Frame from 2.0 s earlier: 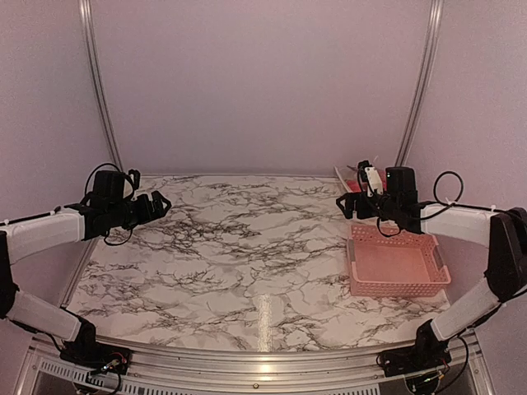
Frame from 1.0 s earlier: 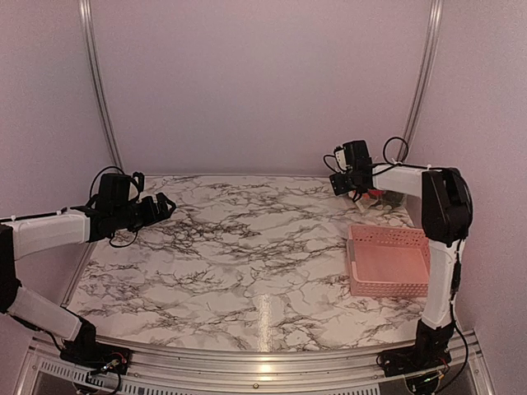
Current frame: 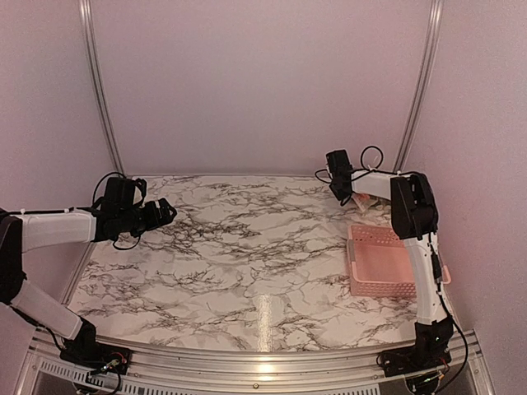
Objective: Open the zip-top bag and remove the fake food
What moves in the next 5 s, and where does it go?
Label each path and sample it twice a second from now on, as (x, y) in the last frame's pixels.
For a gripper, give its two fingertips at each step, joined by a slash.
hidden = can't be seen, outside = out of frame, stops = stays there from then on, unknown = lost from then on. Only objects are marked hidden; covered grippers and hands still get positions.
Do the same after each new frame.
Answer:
clear zip-top bag with white dots: (371, 189) (363, 188) (338, 186) (291, 185) (268, 204) (248, 228) (235, 256) (235, 258) (232, 258) stops
red-orange toy mango: hidden hidden hidden (293, 185) (279, 195) (263, 216) (251, 241) (250, 245) (245, 246) stops
green toy cucumber: hidden hidden (349, 198) (302, 199) (274, 209) (252, 230) (242, 257) (240, 258) (236, 262) stops
bunch of red toy lychees: (365, 193) (356, 193) (352, 193) hidden (243, 222) (229, 238) (215, 270) (215, 271) (212, 272) stops
dark purple toy eggplant: hidden hidden hidden hidden (243, 205) (227, 220) hidden hidden hidden hidden hidden
robot's left gripper: (151, 222)/(175, 212) (151, 222)/(175, 212) (147, 219)/(171, 208) (142, 210)/(164, 201) (158, 205)/(174, 202) (180, 192)/(197, 205) (210, 215)/(222, 241) (222, 229)/(222, 230) (214, 235)/(215, 235) (215, 236)/(215, 236) (209, 229)/(209, 230)
robot's right gripper: (347, 189)/(353, 184) (345, 185)/(345, 185) (313, 177)/(313, 177) (277, 167)/(277, 167) (268, 173)/(268, 173) (255, 198)/(255, 198) (245, 224)/(245, 224) (245, 231)/(246, 223) (282, 230)/(287, 210) (274, 250)/(277, 233) (265, 230)/(265, 230)

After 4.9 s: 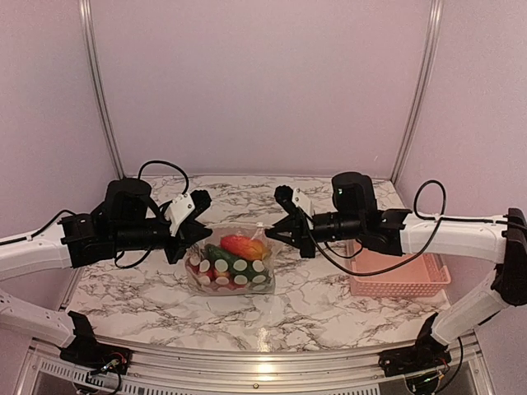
clear zip-top bag with white dots: (230, 260) (235, 260) (241, 261) (241, 261) (241, 262) (241, 262) (244, 262) (246, 258) (252, 251) (260, 247) (257, 250)
red-orange toy mango: (244, 248) (247, 246) (251, 245) (251, 245) (251, 248) (251, 249) (254, 248) (260, 243) (268, 238) (276, 236) (271, 243)
green toy cucumber: (236, 263) (240, 264) (245, 265) (245, 265) (245, 266) (245, 267) (246, 266) (250, 261) (259, 257) (268, 253) (264, 263)
bunch of red toy lychees: (211, 275) (218, 276) (225, 278) (226, 278) (226, 278) (226, 279) (227, 279) (229, 276) (236, 272) (249, 269) (246, 271)
dark purple toy eggplant: hidden hidden (221, 263) (221, 263) (221, 263) (221, 263) (223, 263) (224, 259) (231, 253) (244, 254) (243, 263)
robot's left gripper: (210, 232)/(210, 232) (207, 216)/(215, 233) (242, 206)/(248, 224) (259, 218)/(262, 232) (260, 215)/(263, 227) (260, 221)/(261, 225) (237, 222)/(239, 226) (216, 222)/(217, 226) (196, 225)/(198, 229) (192, 216)/(204, 235) (218, 189)/(232, 207)
robot's right gripper: (266, 234)/(266, 234) (264, 230)/(264, 230) (263, 231)/(263, 231) (264, 231)/(264, 231) (265, 231)/(265, 231) (265, 232)/(266, 232) (272, 230)/(272, 230) (283, 223)/(283, 222) (290, 215)/(290, 215) (290, 212)/(290, 212) (279, 224)/(279, 224)

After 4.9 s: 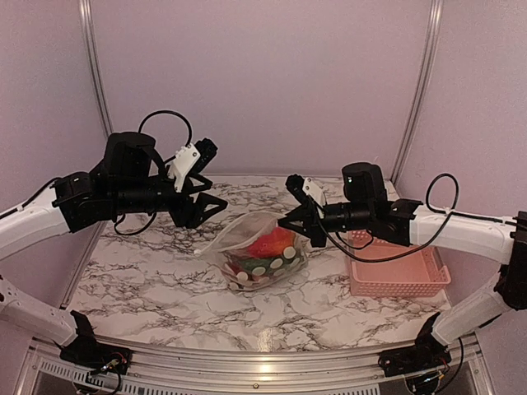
clear zip-top bag with white dots: (257, 250) (257, 250) (240, 245) (203, 231) (192, 245) (207, 260) (216, 261) (215, 264) stops
red-orange toy mango: (271, 243) (271, 243) (253, 233) (214, 219) (203, 231) (224, 249) (238, 254) (237, 255) (237, 256) (236, 255) (245, 252)
round red toy tomato: (255, 246) (255, 246) (238, 240) (203, 229) (189, 238) (205, 249) (218, 248) (221, 246) (222, 243) stops
green toy cucumber: (264, 263) (264, 263) (248, 257) (211, 244) (199, 257) (215, 272) (226, 275) stops
bunch of red toy lychees: (246, 271) (246, 271) (226, 264) (188, 252) (178, 262) (192, 270) (202, 271) stops
dark purple toy eggplant: (243, 263) (243, 263) hidden hidden (169, 274) (174, 273) (179, 271) stops
robot's left gripper: (211, 186)/(226, 205) (235, 214)/(242, 223) (234, 216)/(234, 217) (184, 192)/(184, 192) (190, 210)/(190, 210) (219, 224)/(219, 224) (237, 232)/(237, 232) (238, 237)/(238, 237) (240, 237)/(240, 237) stops
robot's right gripper: (279, 224)/(279, 224) (278, 224)/(278, 224) (272, 215)/(272, 215) (215, 195)/(215, 195) (199, 214)/(199, 213) (245, 202)/(253, 194) (256, 237)/(264, 234) (245, 263)/(254, 261) (235, 260)/(247, 258) (229, 260)/(243, 257) (237, 255)/(247, 253)

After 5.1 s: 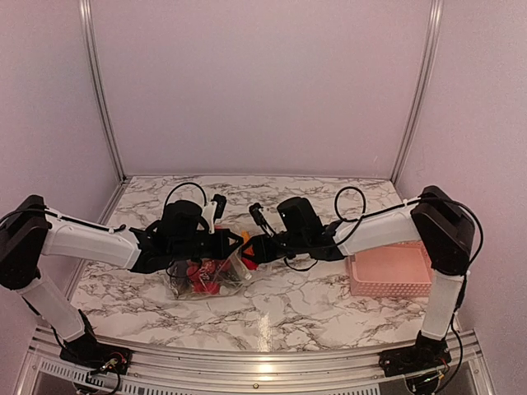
red-orange toy mango: (247, 251) (291, 246) (357, 229) (367, 248) (361, 254) stops
green toy cucumber: (224, 276) (225, 274) (226, 274) (226, 274) (226, 274) (226, 274) (227, 271) (228, 268) stops
robot's left gripper: (241, 241)/(242, 241) (241, 241)/(241, 241) (245, 243)/(246, 243) (247, 243)/(247, 243) (246, 243)/(246, 243) (245, 242)/(245, 242) (245, 237)/(245, 237) (240, 228)/(240, 228) (241, 233)/(241, 233) (243, 231)/(243, 231) (244, 236)/(244, 236)
robot's right gripper: (240, 253)/(249, 250) (284, 252)/(293, 250) (355, 220)/(366, 221) (361, 250)/(372, 251) (354, 246)/(370, 248) (353, 227)/(372, 229) (335, 213)/(351, 213) (279, 238)/(292, 235) (237, 236)/(249, 235) (219, 234)/(233, 235) (207, 246)/(223, 248)

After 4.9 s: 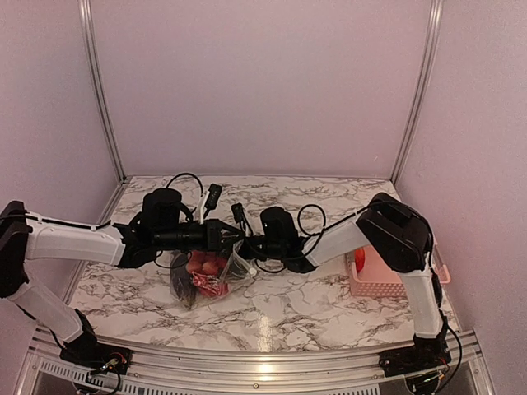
clear zip-top bag with white dots: (215, 266) (216, 267) (215, 266) (216, 265) (228, 268) (233, 268) stops
round red toy tomato: (219, 249) (220, 249) (227, 244) (241, 248) (266, 240) (309, 230) (364, 240) (375, 260) (375, 275) stops
green toy cucumber: (231, 267) (231, 267) (231, 267) (232, 267) (243, 263) (249, 259) stops
bunch of red toy lychees: (208, 273) (209, 275) (208, 274) (209, 273) (220, 276) (224, 278) stops
dark purple toy eggplant: (183, 279) (183, 280) (182, 279) (182, 278) (197, 285) stops
robot's right gripper: (208, 246)/(223, 247) (210, 247)/(223, 250) (219, 250)/(230, 252) (232, 258)/(243, 259) (259, 243)/(270, 243) (304, 233)/(316, 232) (365, 241)/(379, 244) (363, 256)/(384, 262) (368, 245)/(395, 253) (363, 214)/(387, 220) (309, 224)/(323, 217)

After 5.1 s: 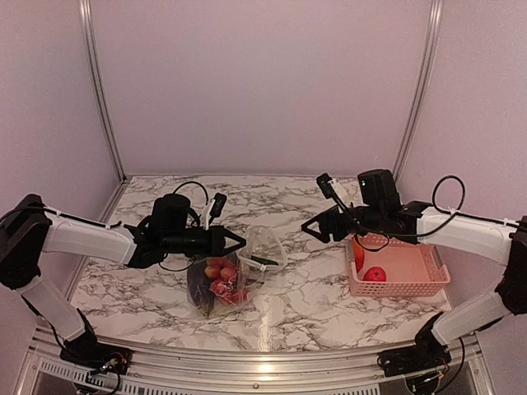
clear zip-top bag with white dots: (234, 271) (231, 280) (231, 282) (231, 281) (231, 279) stops
green toy cucumber: (250, 259) (255, 269) (263, 275) (266, 272) (270, 264) (285, 260) (322, 249) (374, 227) (383, 240) (386, 255) (390, 264)
bunch of red toy lychees: (226, 280) (222, 289) (221, 290) (221, 288) (221, 285) stops
robot's left gripper: (245, 243)/(245, 243) (235, 260)/(235, 260) (232, 265)/(232, 265) (230, 263)/(230, 263) (230, 260)/(230, 260) (232, 259)/(232, 259) stops
robot's right gripper: (302, 228)/(316, 220) (268, 268)/(276, 255) (259, 283)/(266, 270) (261, 277)/(265, 271) (270, 267)/(274, 261) (295, 276)/(300, 271) (328, 253)/(335, 250) (374, 235)/(381, 237) (382, 249)/(389, 251) (383, 246)/(394, 250) (370, 240)/(384, 243)

